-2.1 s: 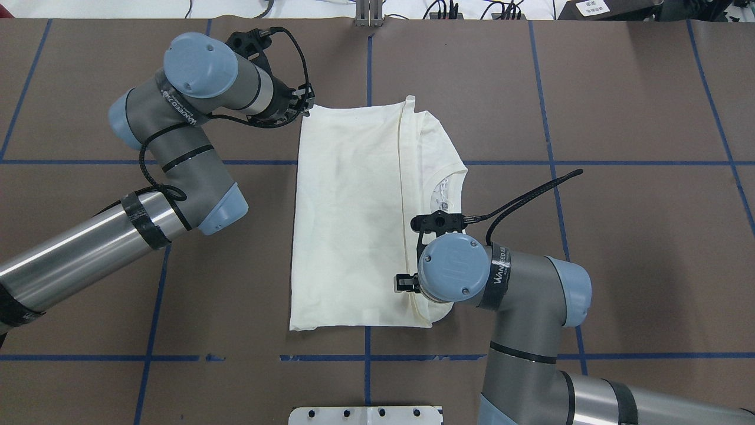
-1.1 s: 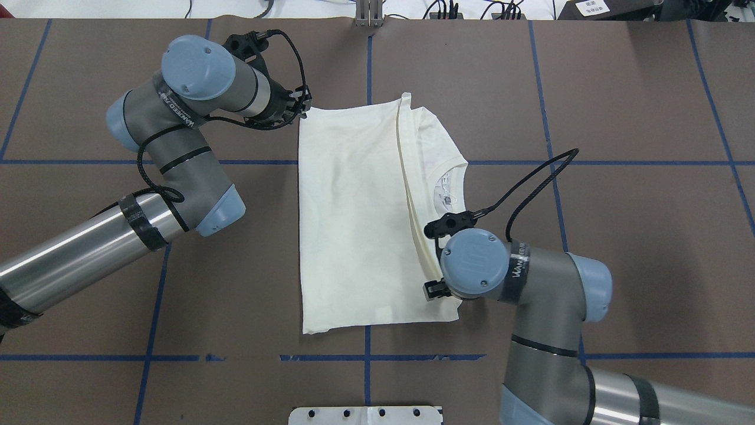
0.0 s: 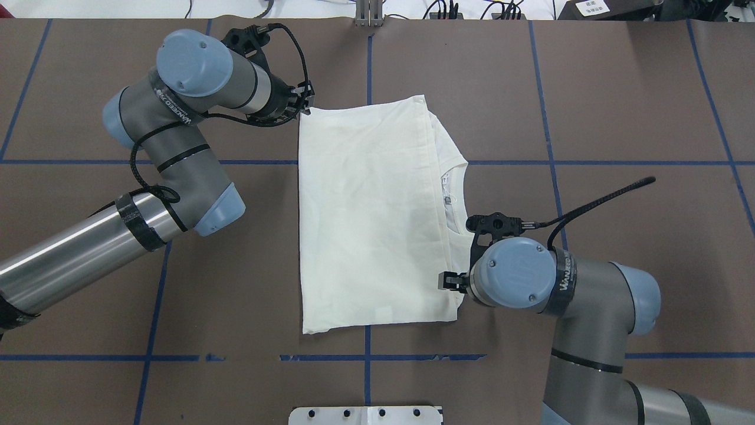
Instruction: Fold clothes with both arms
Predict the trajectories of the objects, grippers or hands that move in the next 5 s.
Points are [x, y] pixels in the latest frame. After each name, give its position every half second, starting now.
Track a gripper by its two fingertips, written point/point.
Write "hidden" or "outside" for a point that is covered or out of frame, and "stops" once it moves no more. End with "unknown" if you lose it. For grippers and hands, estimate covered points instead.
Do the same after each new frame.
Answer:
robot's left gripper: [295, 115]/[308, 109] [294, 115]/[307, 110] [293, 117]/[305, 111] [294, 116]/[307, 111] [295, 117]/[308, 111] [301, 153]/[316, 145] [291, 266]/[311, 253] [291, 327]/[312, 311] [290, 337]/[312, 322] [295, 334]/[307, 325] [309, 328]/[310, 328]
robot's right gripper: [457, 285]/[503, 287] [432, 287]/[467, 312] [437, 279]/[465, 306] [438, 280]/[463, 304] [445, 293]/[451, 298] [442, 298]/[444, 299] [441, 297]/[442, 298] [440, 297]/[442, 299] [440, 297]/[442, 298] [440, 297]/[442, 298] [438, 304]/[439, 305]

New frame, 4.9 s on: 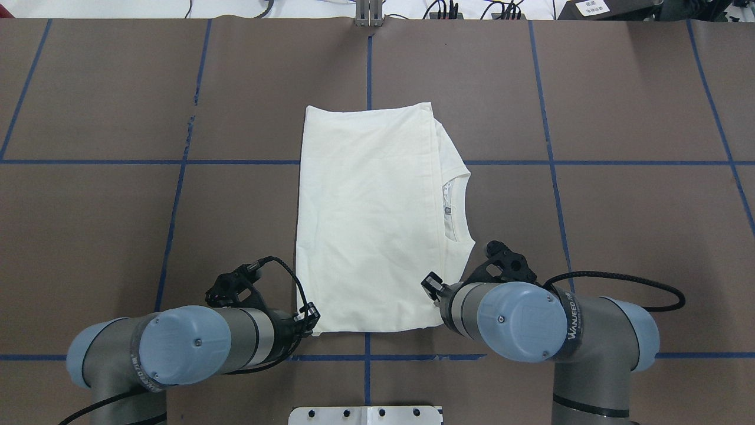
white t-shirt: [380, 221] [388, 232] [397, 240] [401, 220] [405, 202] [405, 197] [404, 192] stops
robot's left gripper: [307, 329]/[308, 328] [310, 333]/[311, 333] [323, 284]/[324, 283] [341, 194]/[342, 193] [343, 160]/[344, 160] [342, 153]/[342, 153] [338, 135]/[342, 134] [312, 142]/[331, 135] [310, 163]/[311, 163] [328, 190]/[328, 190] [343, 219]/[343, 219]
robot's right gripper: [439, 301]/[440, 302] [444, 349]/[445, 350] [459, 289]/[461, 291] [457, 212]/[459, 213] [455, 172]/[457, 174] [451, 165]/[452, 166] [450, 161]/[451, 162] [450, 157]/[451, 158] stops

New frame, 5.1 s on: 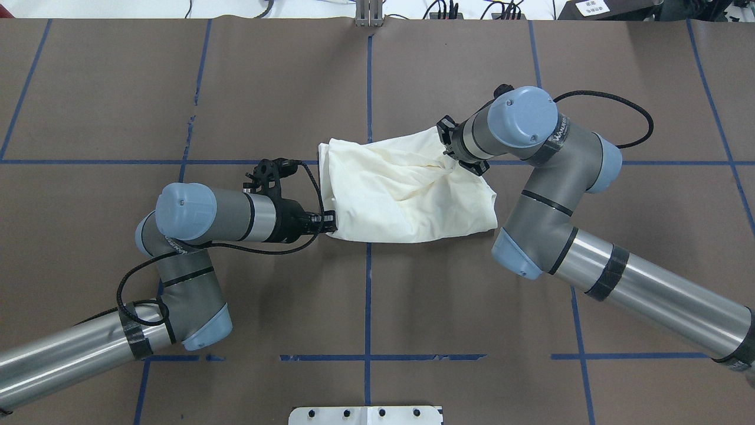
robot's left gripper: [344, 224]/[344, 224] [338, 254]/[338, 254] [344, 269]/[344, 269] [334, 275]/[334, 275] [337, 244]/[337, 244] [350, 215]/[350, 215] [331, 176]/[331, 176] [320, 163]/[329, 160] [320, 161]/[334, 157] [328, 158]/[334, 156] [326, 144]/[327, 144]
robot's right gripper: [447, 152]/[448, 154] [446, 154]/[447, 155] [446, 156]/[447, 157] [446, 155]/[447, 156] [436, 121]/[451, 139] [439, 88]/[468, 118] [434, 95]/[463, 125] [435, 99]/[464, 129] [433, 103]/[463, 132] [431, 108]/[461, 137] [431, 108]/[461, 137]

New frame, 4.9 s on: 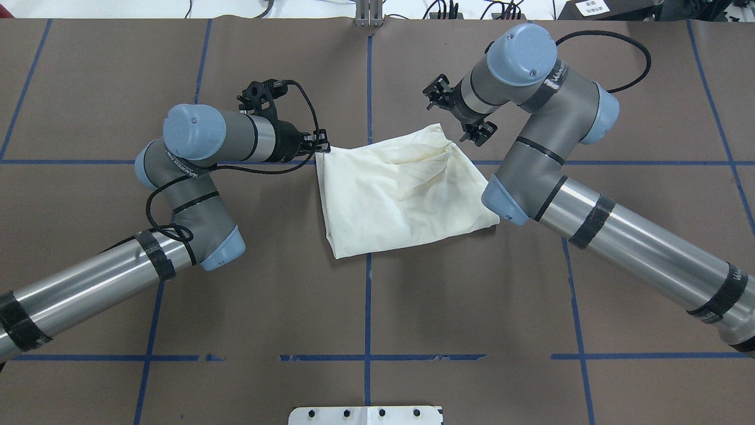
white t-shirt: [401, 192] [397, 189] [395, 188] [395, 188] [395, 188] [409, 170] [431, 142] [468, 117] [513, 92] [528, 87] [527, 87]
robot's left gripper: [328, 146]/[328, 146] [318, 137]/[318, 137] [313, 140]/[315, 139] [308, 136]/[320, 132] [304, 134]/[318, 130] [297, 138]/[310, 134] stops
robot's right gripper: [431, 108]/[461, 137] [432, 109]/[462, 138] [428, 114]/[458, 143] [393, 146]/[425, 173] [375, 173]/[403, 195] [405, 154]/[409, 156] [444, 115]/[445, 116] [482, 98]/[483, 98] [541, 70]/[542, 70] [548, 72]/[549, 73] [525, 77]/[542, 84]

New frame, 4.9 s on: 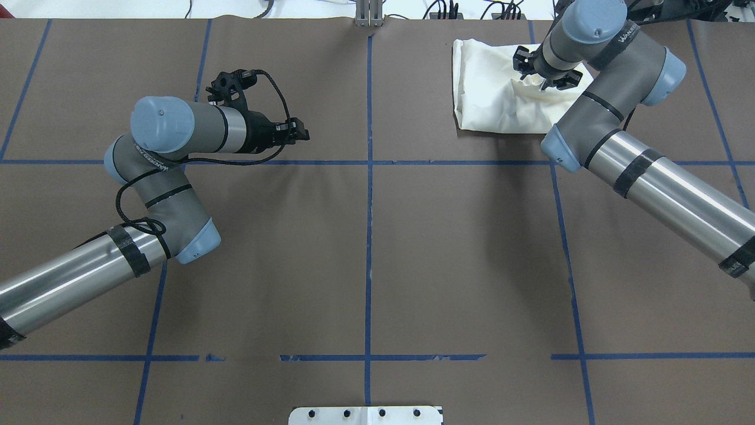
robot's left gripper: [295, 138]/[308, 134] [294, 139]/[307, 135] [289, 142]/[302, 138] [287, 143]/[300, 139] [287, 143]/[300, 139] [287, 142]/[300, 138] [286, 141]/[299, 136] [284, 143]/[297, 139] [288, 142]/[301, 138] [324, 138]/[336, 131] [386, 138]/[401, 131]
robot's right gripper: [526, 79]/[539, 85] [526, 57]/[547, 68] [554, 53]/[577, 60] [553, 46]/[571, 51] [551, 45]/[568, 50] [553, 54]/[567, 57] [566, 52]/[569, 53] [589, 39]/[590, 39] [579, 26]/[599, 31] [554, 8]/[592, 25] [578, 7]/[615, 27]

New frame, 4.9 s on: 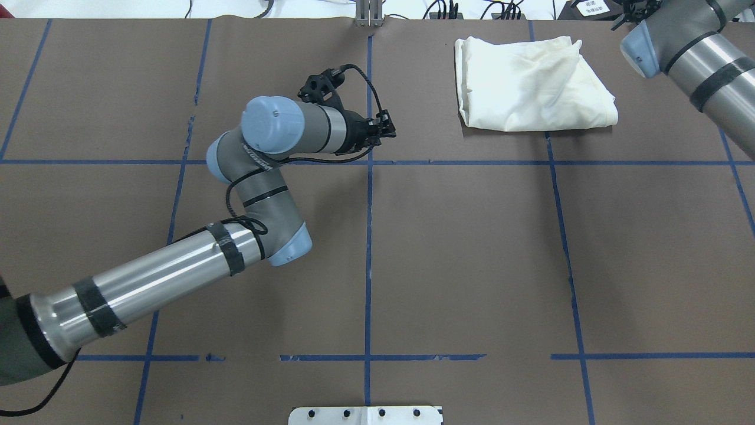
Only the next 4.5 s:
robot's left gripper: [379, 139]/[393, 131] [421, 130]/[439, 122] [436, 125]/[460, 114] [438, 89]/[462, 77] [347, 38]/[371, 30] [207, 4]/[232, 3] outside outside outside outside
robot's right gripper: [573, 7]/[610, 27] [594, 15]/[631, 35] [597, 19]/[634, 39] [590, 19]/[627, 38] [591, 29]/[629, 48] [560, 51]/[598, 69] [592, 75]/[632, 92] [702, 117]/[752, 120] outside outside

